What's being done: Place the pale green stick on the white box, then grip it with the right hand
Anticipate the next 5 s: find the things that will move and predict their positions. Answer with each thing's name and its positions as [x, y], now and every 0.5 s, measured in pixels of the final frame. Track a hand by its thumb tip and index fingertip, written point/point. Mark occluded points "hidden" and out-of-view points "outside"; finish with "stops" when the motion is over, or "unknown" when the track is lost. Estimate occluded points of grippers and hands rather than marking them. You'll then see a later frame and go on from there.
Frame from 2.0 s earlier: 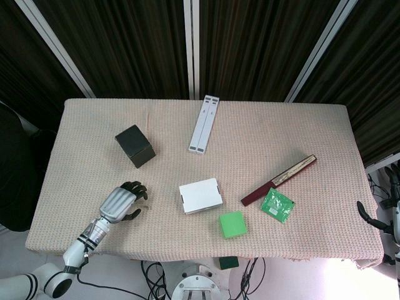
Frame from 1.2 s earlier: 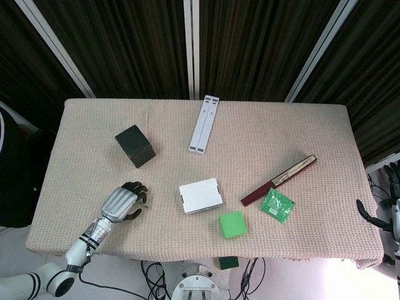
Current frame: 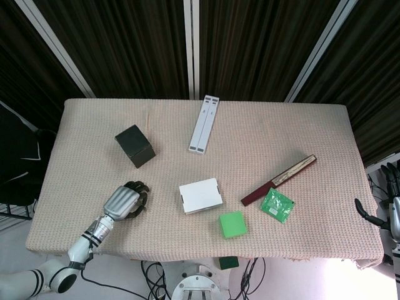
pale green stick: [141, 206] [147, 206] [178, 200] [198, 195] [202, 193] stops
left hand: [143, 206]/[144, 205] [149, 206]/[149, 205] [180, 201]/[181, 200] [197, 200]/[199, 198] [200, 198]/[202, 195] [201, 197]/[211, 188] [177, 194]/[190, 177] [121, 200]/[127, 174] [90, 202]/[91, 174] [82, 202]/[82, 173] [80, 202]/[79, 174]
right hand: [356, 199]/[381, 166] [356, 199]/[381, 166] [361, 200]/[388, 166] [365, 198]/[393, 166] [367, 198]/[395, 166] [369, 199]/[397, 166] [360, 198]/[385, 164] [312, 192]/[309, 165] [246, 198]/[237, 187] [220, 200]/[215, 197] [217, 200]/[209, 196]

